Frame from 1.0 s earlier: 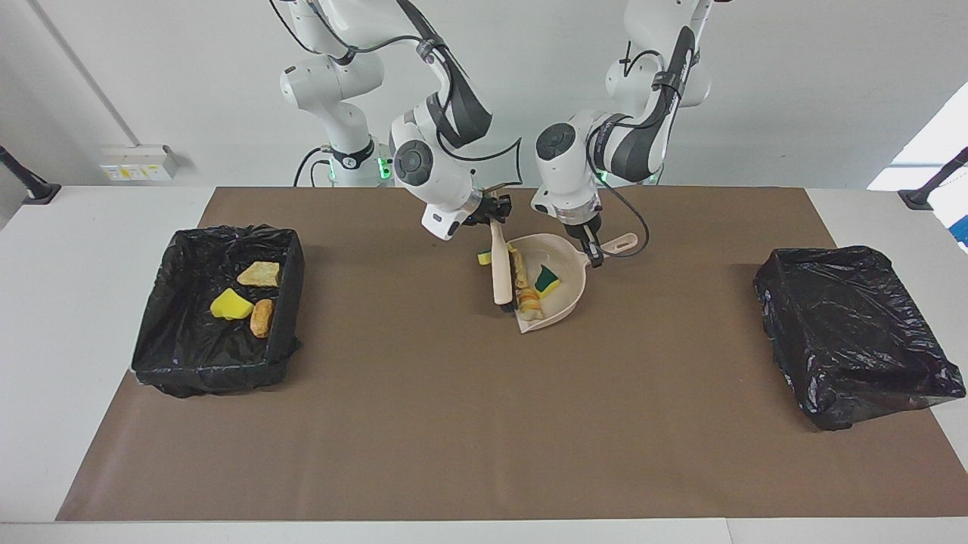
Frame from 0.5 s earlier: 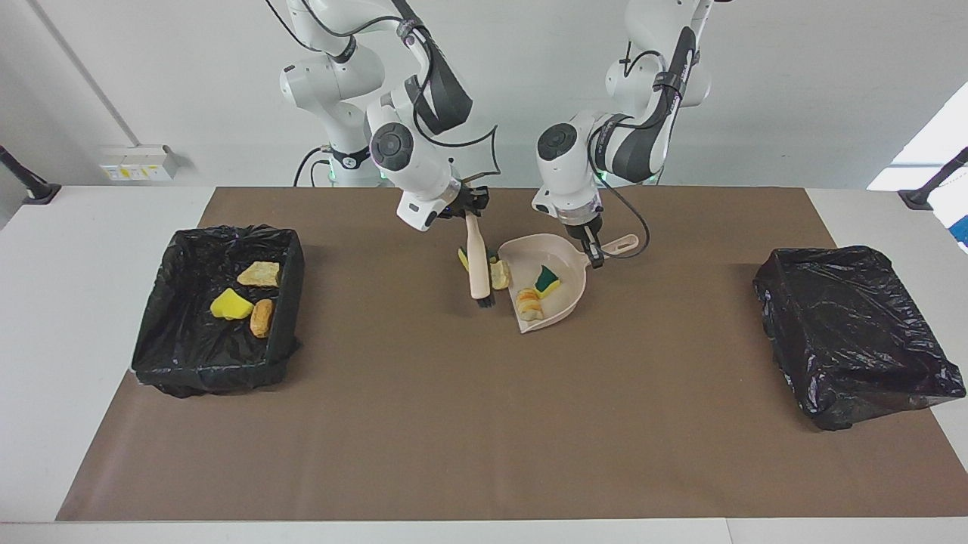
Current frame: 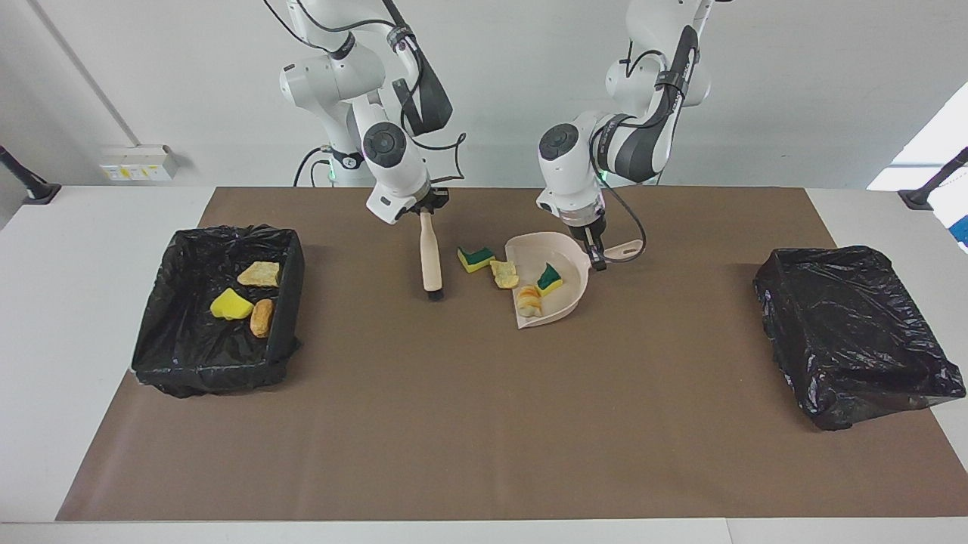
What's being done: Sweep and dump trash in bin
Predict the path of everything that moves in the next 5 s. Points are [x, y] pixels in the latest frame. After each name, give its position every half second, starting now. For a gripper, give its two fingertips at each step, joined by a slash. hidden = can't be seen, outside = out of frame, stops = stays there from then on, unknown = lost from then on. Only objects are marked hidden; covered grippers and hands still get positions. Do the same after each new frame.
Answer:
wooden hand brush: [430, 254] [453, 247] [508, 249] [515, 244] [505, 237] [506, 224] [533, 221] stops
beige dustpan: [554, 277] [554, 270] [555, 269] [556, 269] [578, 275] [665, 285] [776, 285] [836, 286] [894, 294] [928, 297] [938, 287]
yellow and green sponge: [475, 258] [481, 260] [534, 249] [542, 246] [561, 252] [641, 260] [745, 259] [800, 260] [854, 269] [881, 278] [844, 284]
yellow and green sponge: [549, 278] [549, 274] [564, 267] [570, 267] [591, 272] [677, 278] [787, 277] [848, 278] [905, 287] [933, 296] [946, 287]
pale flat bread piece: [504, 274] [505, 274] [538, 270] [544, 269] [567, 275] [656, 284] [770, 283] [829, 284] [872, 295] [861, 312] [873, 322]
golden crusty bread piece: [529, 301] [527, 296] [549, 293] [555, 294] [577, 301] [671, 312] [792, 314] [854, 316] [891, 326] [837, 342] [839, 346]
robot's left gripper: [600, 261]/[602, 271] [599, 257]/[601, 267] [601, 257]/[602, 267] [605, 260]/[606, 271] [625, 269]/[626, 280] [714, 270]/[720, 282] [875, 260]/[888, 272] outside outside outside outside
robot's right gripper: [419, 208]/[429, 207] [457, 206]/[467, 207] [519, 207]/[528, 207] [514, 203]/[524, 202] [480, 189]/[490, 187] [493, 186]/[503, 185] [524, 192]/[534, 192] [523, 191]/[544, 190] [489, 186]/[529, 183] [446, 189]/[490, 182] [387, 197]/[434, 187]

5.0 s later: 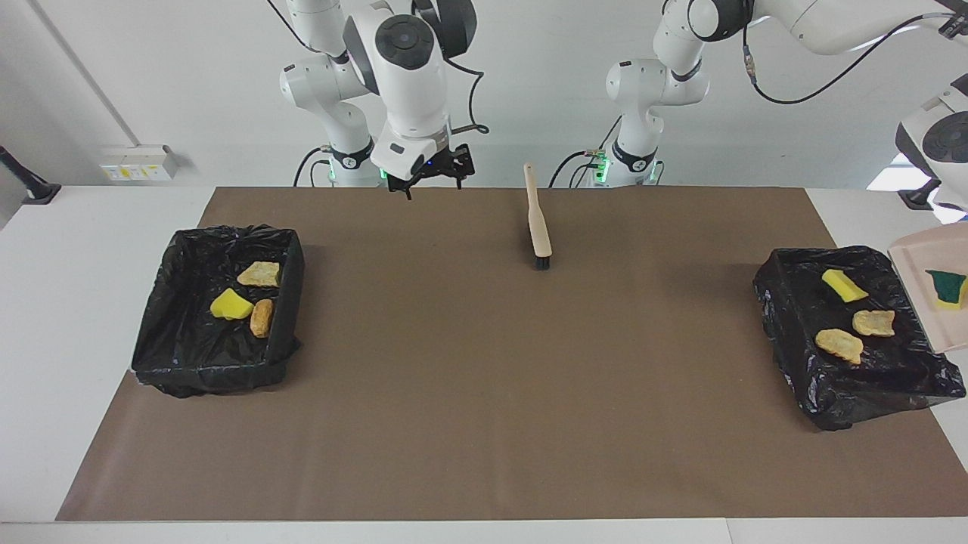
beige dustpan: [938, 287] [930, 287] [923, 290] [920, 291] [891, 299] [778, 317] [643, 344] [570, 357] [541, 364] stops
yellow and green sponge: [947, 287] [929, 292] [911, 293] [887, 297] [829, 304] hidden [823, 302] stops
robot's left gripper: outside outside outside outside outside [798, 281]/[809, 292] [654, 298]/[668, 305] [561, 304]/[576, 306] [525, 317]/[539, 318] [529, 313]/[543, 313] [536, 318]/[571, 317]
robot's right gripper: [390, 197]/[436, 187] [307, 209]/[356, 199] [215, 216]/[270, 217] [214, 202]/[269, 202] [236, 202]/[291, 200] [224, 200]/[279, 200] stops

